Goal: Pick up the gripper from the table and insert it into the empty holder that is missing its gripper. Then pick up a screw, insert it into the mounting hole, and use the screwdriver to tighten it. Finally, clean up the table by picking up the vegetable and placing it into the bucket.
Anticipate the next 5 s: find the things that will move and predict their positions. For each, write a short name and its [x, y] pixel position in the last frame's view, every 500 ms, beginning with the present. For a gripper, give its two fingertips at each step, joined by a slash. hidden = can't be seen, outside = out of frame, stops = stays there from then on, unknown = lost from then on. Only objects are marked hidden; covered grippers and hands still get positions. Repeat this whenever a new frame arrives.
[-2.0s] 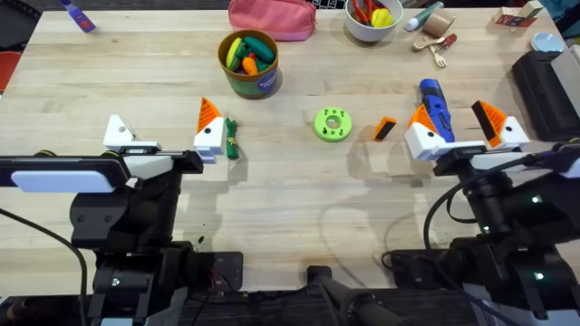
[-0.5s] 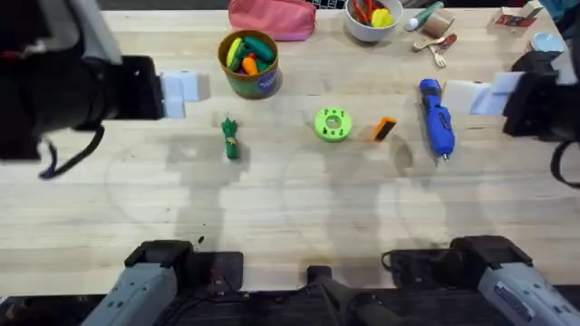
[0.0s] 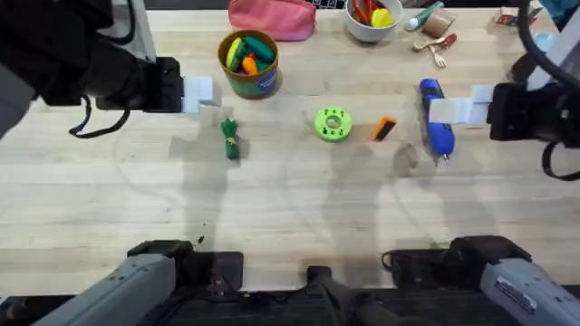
left gripper: [138, 95]/[213, 99] [168, 134]/[237, 134] [189, 136]/[234, 138] [210, 138]/[230, 142] [212, 134]/[228, 138] [204, 109]/[221, 115] [193, 100]/[222, 104] [159, 98]/[242, 97] [162, 87]/[244, 90] [168, 61]/[248, 81] [158, 44]/[250, 72]

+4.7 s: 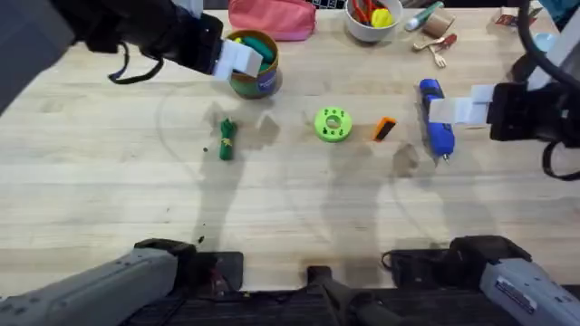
left gripper: [170, 51]/[249, 77] [150, 39]/[250, 68] [129, 27]/[251, 59] [174, 70]/[270, 114] [219, 112]/[289, 169] [237, 129]/[296, 190] stops
right gripper: [435, 116]/[513, 121] [435, 116]/[513, 121] [435, 116]/[513, 121] [435, 116]/[513, 121] [435, 116]/[513, 121] [435, 116]/[513, 121] [435, 116]/[513, 121] [435, 116]/[513, 121] [420, 113]/[490, 124] [402, 110]/[462, 126] [384, 109]/[436, 130]

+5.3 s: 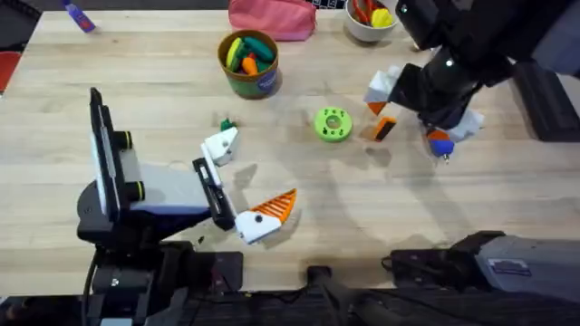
orange gripper finger with black pad: [384, 129] [384, 129] [384, 129] [383, 129] [383, 97] [355, 69] [317, 83] [297, 127] [284, 138] [271, 148] [262, 150]
right gripper: [377, 115]/[427, 136] [369, 118]/[410, 134] [370, 123]/[403, 136] [379, 125]/[391, 132] [381, 94]/[391, 101] [358, 69]/[365, 79] [326, 85]/[331, 96] [308, 124]/[313, 134] [295, 134]/[300, 144] [282, 142]/[288, 153] [274, 143]/[281, 154]

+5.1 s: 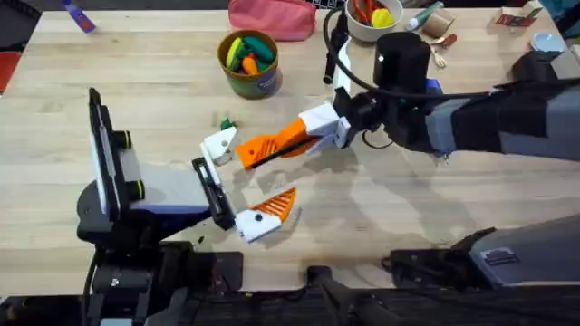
orange gripper finger with black pad: [260, 150] [252, 150] [246, 148] [239, 145] stops
left gripper: [236, 128]/[295, 187] [236, 128]/[295, 187] [235, 127]/[295, 186] [234, 127]/[295, 185] [234, 127]/[295, 184] [239, 128]/[295, 184] [251, 132]/[295, 185] [263, 136]/[295, 185] [268, 138]/[295, 186] stops
right gripper: [273, 143]/[279, 155] [264, 142]/[271, 154] [257, 140]/[264, 152] [249, 138]/[256, 150] [246, 137]/[254, 149] [253, 131]/[265, 143] [272, 118]/[293, 130] [291, 104]/[321, 117] [308, 95]/[344, 106] [320, 96]/[362, 102] [328, 104]/[376, 107]

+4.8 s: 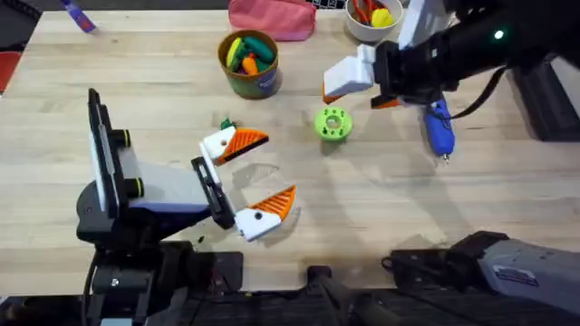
right gripper: [326, 103]/[372, 106] [330, 106]/[382, 108] [311, 118]/[355, 124] [307, 122]/[338, 129] [316, 123]/[345, 131] [329, 113]/[360, 122] [324, 121]/[350, 128] [319, 129]/[339, 134] [315, 135]/[331, 139] [318, 134]/[328, 137] [320, 132]/[325, 134]

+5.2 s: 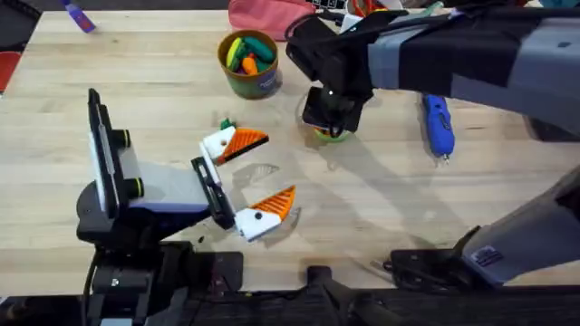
small black screw: [324, 130] [317, 97] [310, 63] [306, 43] hidden hidden hidden hidden hidden hidden hidden
right gripper: [320, 131]/[325, 133] [314, 96]/[319, 98] [308, 61]/[313, 63] [284, 61]/[289, 63] [245, 110]/[251, 113] [232, 138]/[238, 140] [228, 141]/[234, 142] [225, 143]/[230, 144] stops

